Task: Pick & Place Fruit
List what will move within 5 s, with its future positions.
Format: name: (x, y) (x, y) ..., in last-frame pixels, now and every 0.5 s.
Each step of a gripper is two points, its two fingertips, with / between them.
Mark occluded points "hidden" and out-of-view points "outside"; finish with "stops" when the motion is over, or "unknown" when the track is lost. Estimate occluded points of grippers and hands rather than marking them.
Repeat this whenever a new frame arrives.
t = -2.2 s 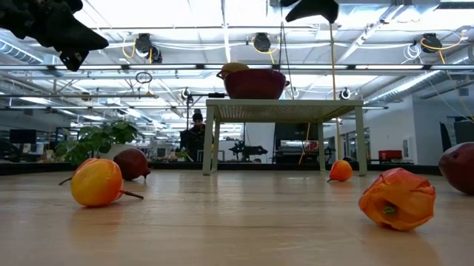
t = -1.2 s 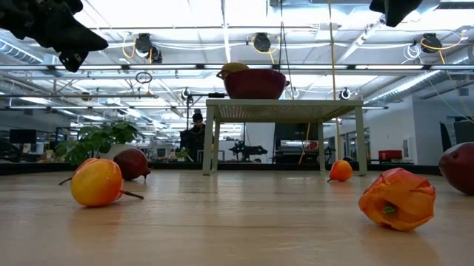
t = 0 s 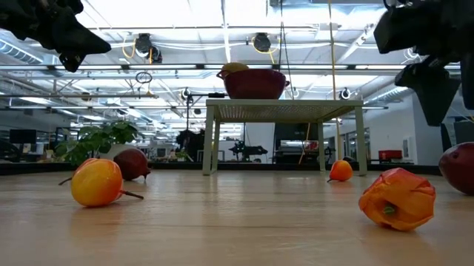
dark red mango: (467, 168) (467, 168) (467, 168) (470, 169) (469, 169) (459, 162) (399, 115) (321, 60) (300, 57) (278, 54) (265, 65)
robot's right gripper: (462, 79)/(429, 101) (470, 80)/(427, 108) outside/(432, 119) outside/(441, 145) outside/(440, 154) outside/(446, 151) (396, 83)/(381, 102) (293, 40)/(296, 55) (264, 30)/(269, 40) (264, 48)/(270, 54) (259, 63)/(263, 69)

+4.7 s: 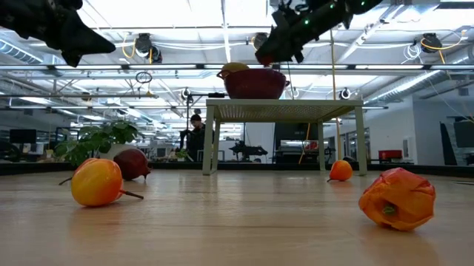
dark red mango: (270, 53) (261, 73) (261, 75) (259, 75) stops
robot's right gripper: (262, 55)/(267, 61) (257, 66)/(262, 72) (257, 65)/(262, 71) (258, 69)/(263, 75) (257, 69)/(263, 74) (257, 59)/(262, 65) (255, 44)/(260, 51) (267, 24)/(271, 32) (286, 13)/(290, 26) (316, 18)/(316, 36) (349, 48)/(338, 60)

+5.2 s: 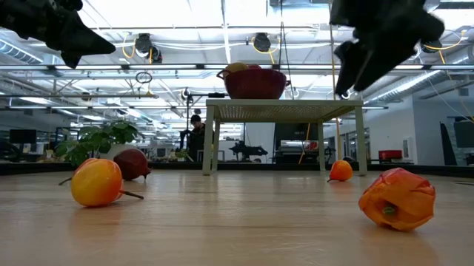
small orange-red fruit with stem: (341, 171) (341, 171) (341, 171) (340, 171) (322, 152) (300, 129) (265, 84) (264, 59) (271, 53) (278, 64) (276, 74)
robot's right gripper: (352, 77)/(337, 83) (348, 109)/(330, 112) (343, 141)/(324, 140) (347, 158)/(327, 156) (344, 158)/(331, 156) (321, 142)/(315, 141) (268, 76)/(266, 78) (262, 44)/(264, 44) (280, 64)/(283, 63) (279, 65)/(284, 66) (275, 71)/(281, 73)

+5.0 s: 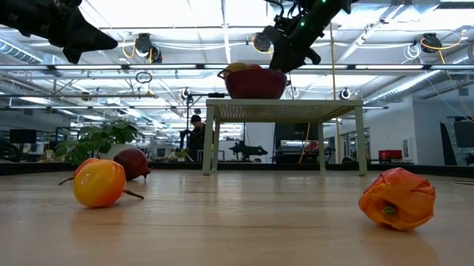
robot's left gripper: (118, 46)/(118, 45) (118, 46)/(118, 45) (118, 46)/(118, 45) (118, 46)/(118, 45) (118, 46)/(118, 45) (118, 46)/(118, 45) (118, 46)/(118, 45) (120, 60)/(120, 59) (128, 73)/(128, 71) (147, 90)/(147, 89) (156, 106)/(156, 105)
robot's right gripper: (275, 71)/(281, 73) (275, 72)/(280, 74) (273, 71)/(279, 74) (272, 70)/(279, 73) (268, 66)/(275, 68) (272, 68)/(278, 71) (279, 47)/(285, 50) (290, 19)/(296, 23) (316, 17)/(321, 23) (343, 6)/(343, 17) outside/(353, 10)

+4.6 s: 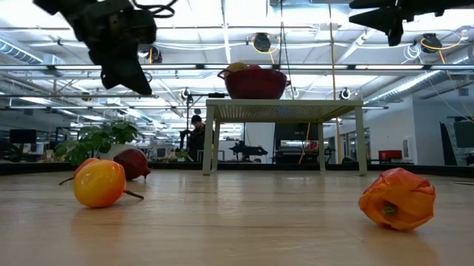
dark red pomegranate: (131, 164) (131, 164) (131, 164) (131, 164) (131, 164) (131, 164) (132, 164) (141, 146) (189, 65) (242, 22) (263, 40)
robot's left gripper: (149, 95)/(149, 93) (154, 113)/(154, 112) (150, 125)/(159, 116) (146, 126)/(140, 121) (145, 148)/(131, 151) (139, 171)/(123, 179) (137, 171)/(125, 178) (138, 165)/(130, 169) (199, 62)/(202, 59) (245, 16)/(253, 14) (268, 42)/(276, 47)

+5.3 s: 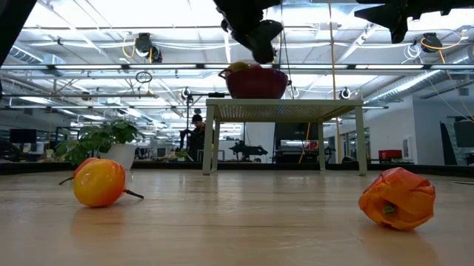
dark red pomegranate: (263, 52) (262, 57) (261, 60) (258, 63) (257, 64) stops
robot's left gripper: (263, 53)/(271, 58) (262, 59)/(269, 63) (261, 59)/(269, 64) (258, 61)/(267, 67) (259, 59)/(268, 66) (258, 57)/(271, 66) (255, 48)/(269, 58) (255, 44)/(268, 54) (254, 30)/(267, 42) (227, 7)/(243, 3) (195, 25)/(207, 8)

